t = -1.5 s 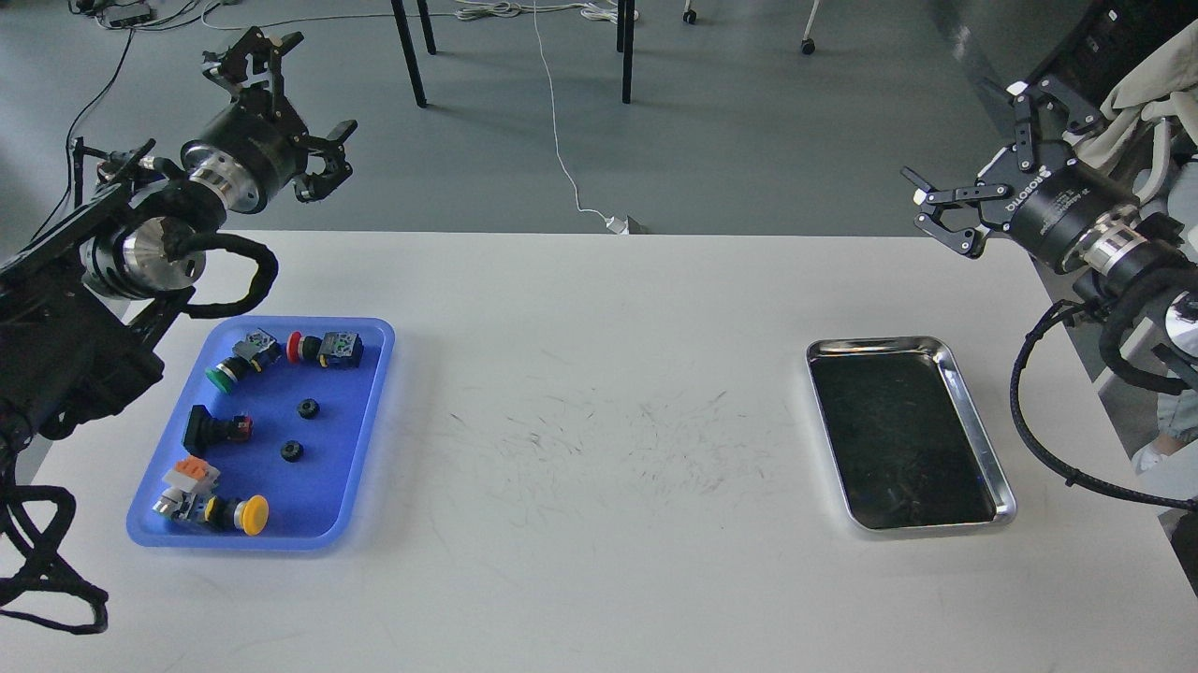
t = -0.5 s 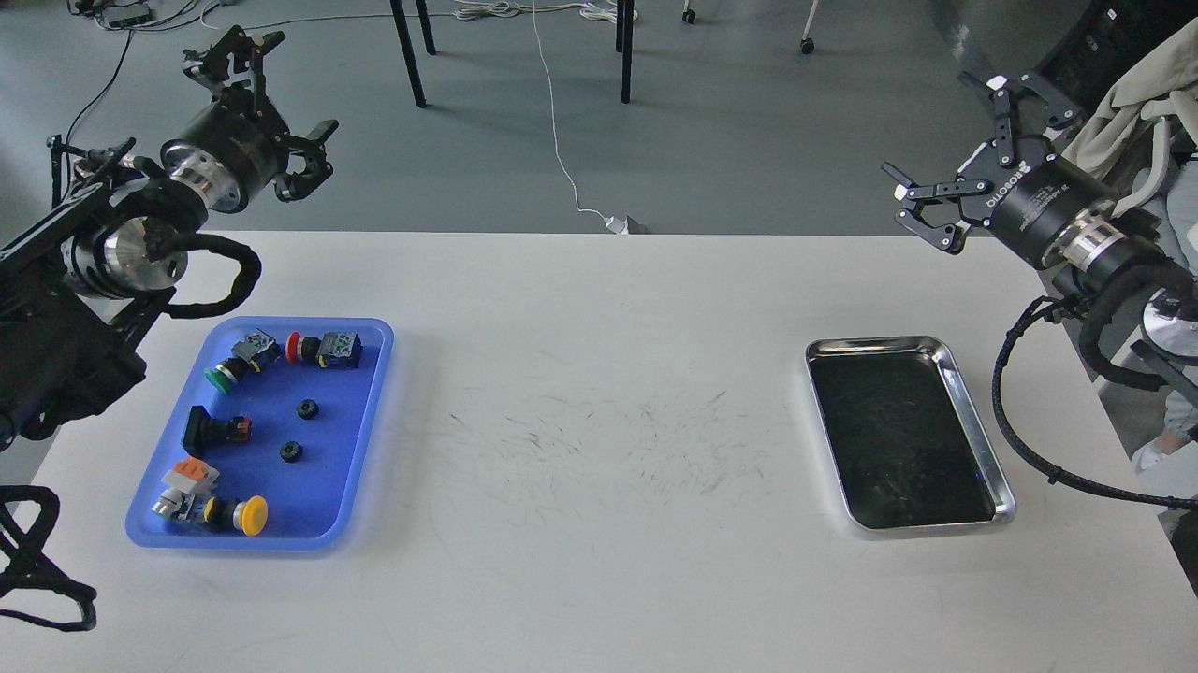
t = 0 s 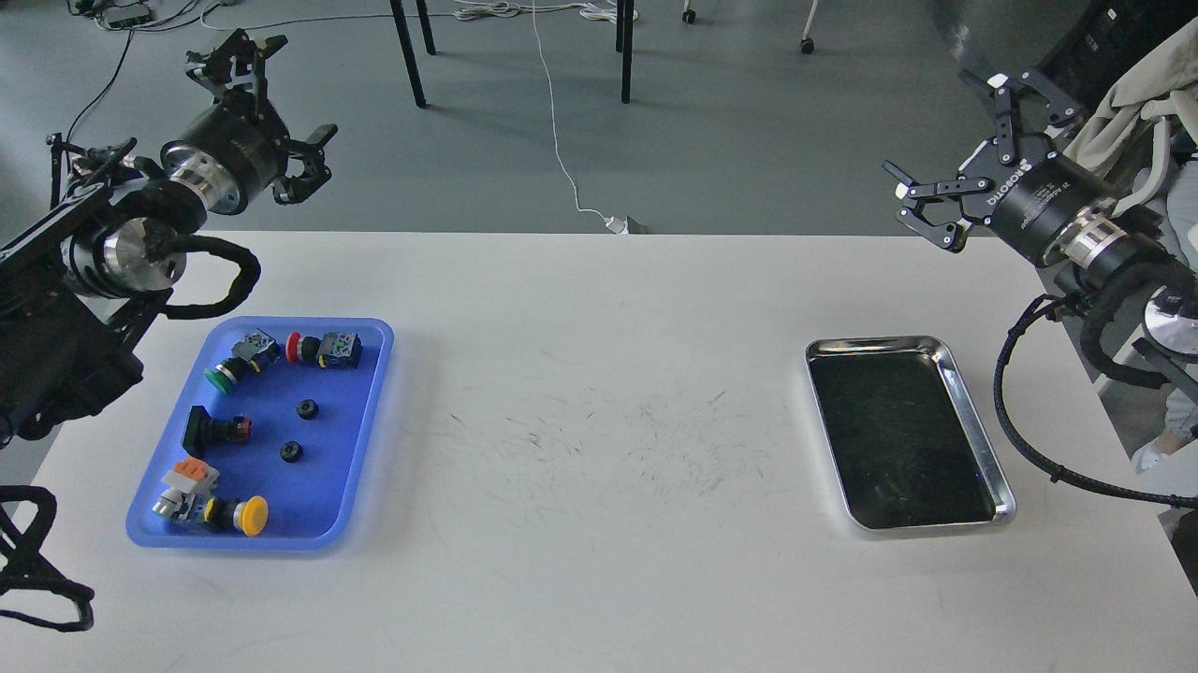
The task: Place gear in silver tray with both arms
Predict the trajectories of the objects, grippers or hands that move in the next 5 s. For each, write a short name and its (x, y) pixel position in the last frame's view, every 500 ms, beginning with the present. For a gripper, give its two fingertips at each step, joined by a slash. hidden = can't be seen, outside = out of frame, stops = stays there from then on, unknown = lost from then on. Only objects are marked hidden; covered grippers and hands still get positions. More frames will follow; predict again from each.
small black gear: (307, 409) (307, 409) (307, 409) (307, 409) (307, 409) (307, 409) (307, 409) (308, 403) (328, 341) (505, 336) (685, 380)
robot's left gripper: (275, 46)/(325, 125) (229, 43)/(277, 125) (238, 53)/(269, 140) (223, 217)/(183, 267) (315, 370)/(250, 354) (343, 406)/(283, 388) (329, 414)/(285, 402) (312, 415)/(305, 413) (334, 336)/(327, 333) (591, 318)/(584, 314) (727, 391)/(719, 387)
robot's right gripper: (962, 76)/(891, 158) (990, 66)/(918, 152) (1022, 77)/(948, 163) (1032, 71)/(957, 161) (1036, 71)/(960, 160) (1035, 78)/(961, 166) (1041, 81)/(967, 168) (1044, 85)/(970, 171) (1045, 83)/(970, 169) (1122, 111)/(1044, 190) (1137, 121)/(1059, 198)

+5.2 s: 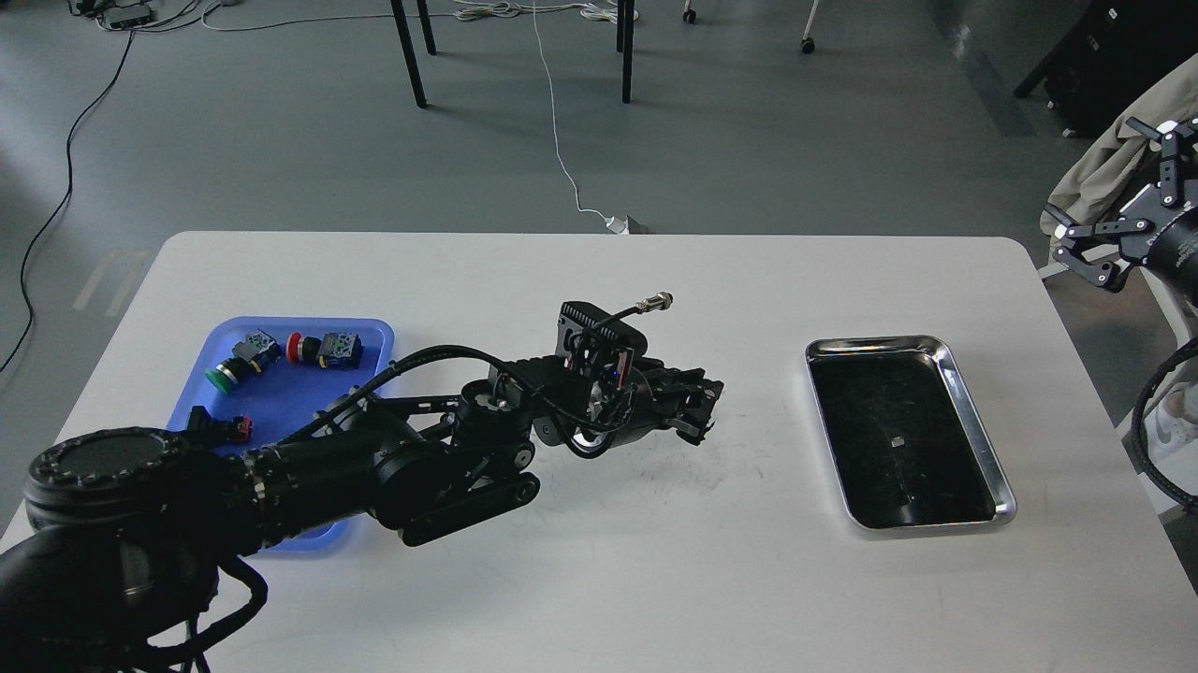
small black gear: (709, 385) (713, 412) (714, 430) (712, 442) (711, 449) (711, 449) (711, 449) (711, 449) (711, 449) (711, 449) (718, 405)
robot's left gripper: (715, 387)/(707, 382) (722, 406)/(714, 401) (727, 435)/(699, 418) (737, 421)/(676, 391) (657, 218)/(608, 255) (510, 157)/(480, 212) (489, 148)/(460, 204) (481, 144)/(452, 201) (475, 140)/(447, 196) stops
robot's right gripper: (1132, 123)/(1055, 200) (1130, 122)/(1053, 199) (1130, 122)/(1053, 200) (1119, 112)/(1042, 191) (980, 142)/(948, 228) (757, 275)/(808, 316) (686, 397)/(752, 396) (689, 415)/(747, 405) (692, 440)/(737, 429) (695, 446)/(716, 440) (707, 425)/(708, 425)

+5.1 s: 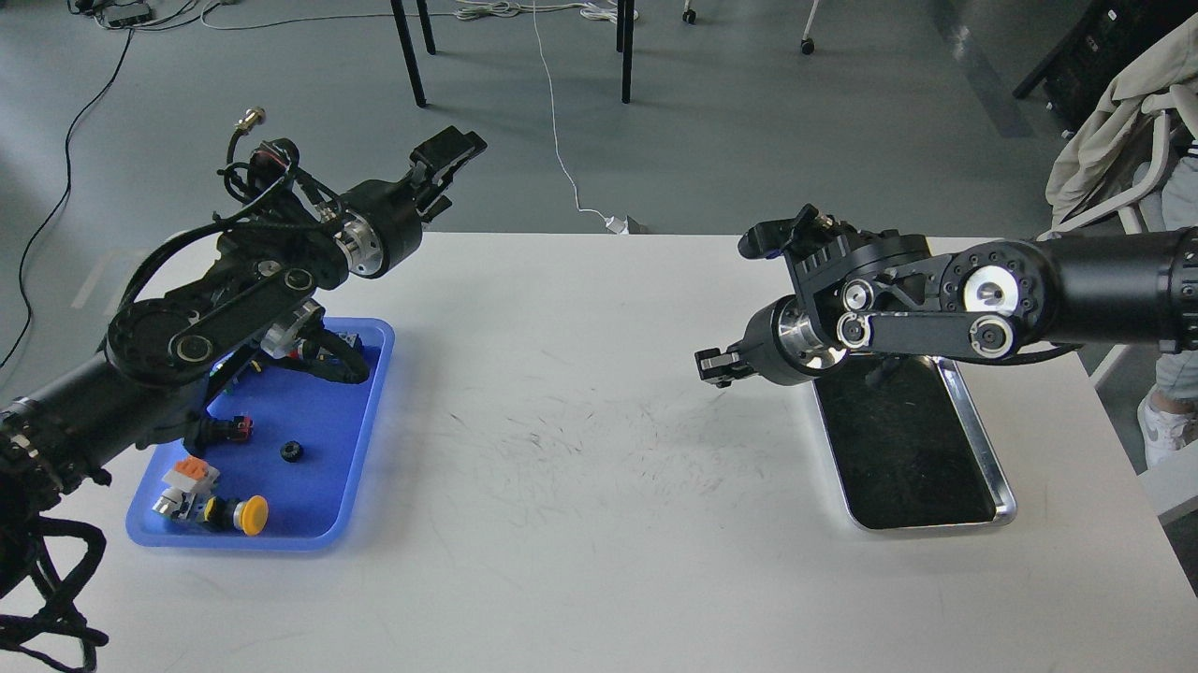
small black gear: (723, 380) (911, 331) (885, 373) (872, 390) (867, 396) stops
robot's left gripper: (473, 139)/(444, 196) (484, 142)/(456, 198) (494, 144)/(465, 200) (488, 144)/(460, 200) (489, 144)/(460, 200) (493, 141)/(464, 197) (414, 108)/(400, 174) (331, 244)/(287, 287) (364, 402)/(301, 369) (349, 436)/(293, 409) (328, 446)/(286, 426)
robot's right gripper: (717, 375)/(718, 375) (910, 330)/(912, 330) (885, 376)/(889, 376) (831, 380)/(899, 375) (831, 286)/(898, 298) (848, 56)/(864, 135) (953, 127)/(891, 202) (991, 171)/(919, 238) (983, 181)/(911, 246) stops

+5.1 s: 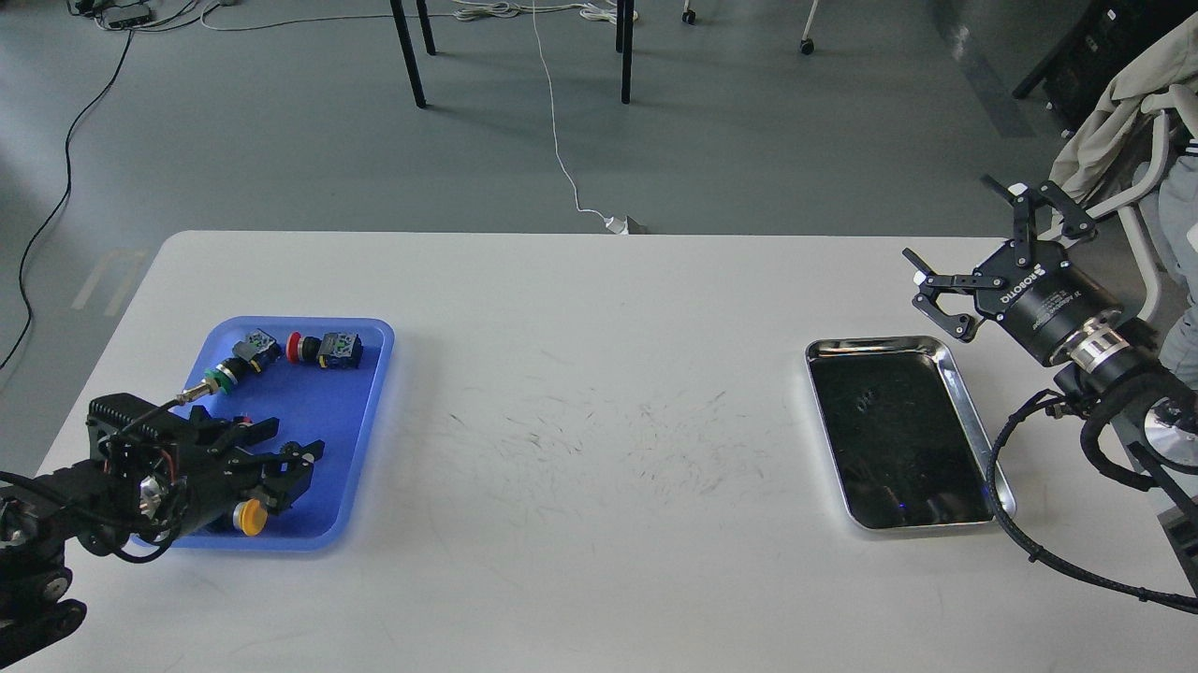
small black gear: (290, 451) (290, 451) (318, 357) (547, 334) (716, 400) (704, 426) (702, 460) stops
robot's left gripper: (320, 446)/(281, 429) (299, 452)/(287, 446) (303, 405)/(296, 402) (574, 313)/(568, 309) (748, 413)/(740, 409) (709, 427)/(699, 421) (720, 470)/(688, 452) (726, 404)/(663, 390) (565, 200)/(524, 243) (348, 208)/(319, 261) (283, 167)/(281, 237)
robot's right gripper: (983, 180)/(911, 246) (984, 178)/(912, 244) (993, 168)/(920, 235) (1057, 136)/(979, 207) (1081, 117)/(1001, 191) (1083, 117)/(1003, 191) (1080, 118)/(1000, 192) (1067, 116)/(989, 191) (992, 70)/(927, 156) (760, 173)/(776, 249) (642, 380)/(706, 392)

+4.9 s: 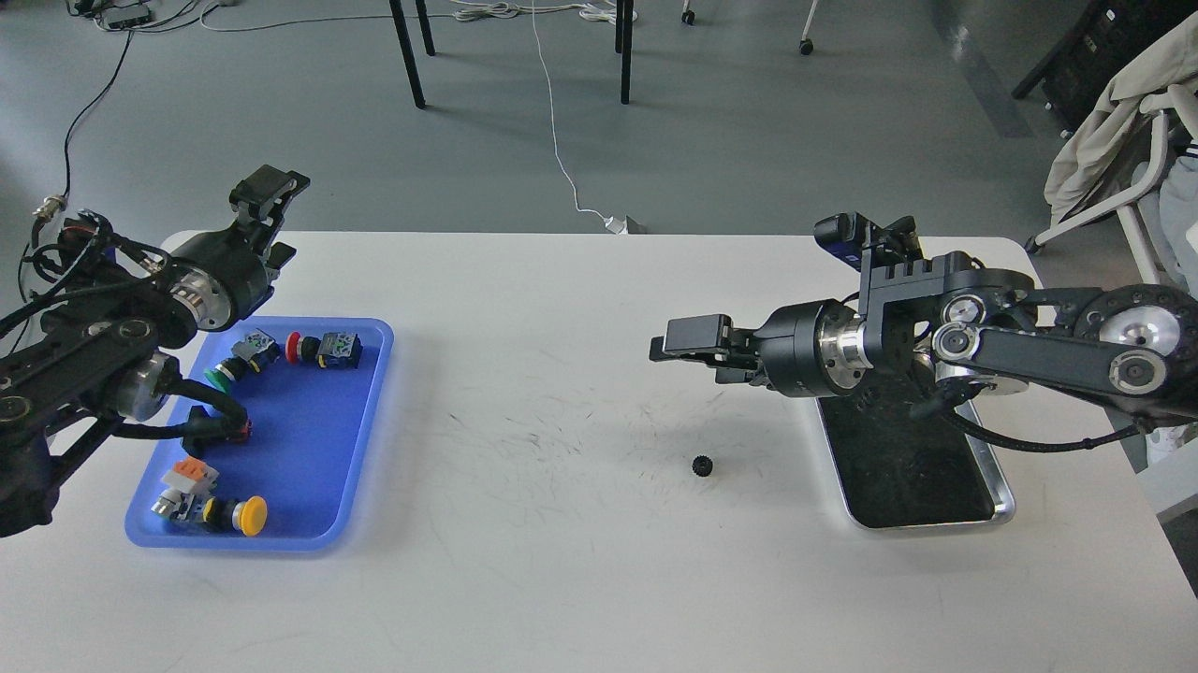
small black gear: (702, 466) (702, 466) (702, 466) (702, 466) (784, 447) (921, 422) (901, 439) (882, 439) stops
robot's left gripper: (292, 177)/(285, 244) (267, 157)/(270, 229) (264, 156)/(267, 228) (256, 154)/(260, 226) (256, 153)/(260, 225) (264, 147)/(267, 219) (266, 142)/(269, 215) (263, 142)/(266, 214) (299, 122)/(304, 195) (303, 96)/(338, 173) (284, 128)/(334, 196)
robot's right gripper: (653, 351)/(714, 373) (654, 461)/(719, 447) (660, 486)/(701, 472) (684, 474)/(688, 472) (712, 398)/(713, 398) (922, 416)/(923, 416) (863, 439)/(907, 437) (853, 341)/(919, 348) (942, 37)/(941, 121) (912, 123)/(842, 192) (921, 133)/(856, 204)

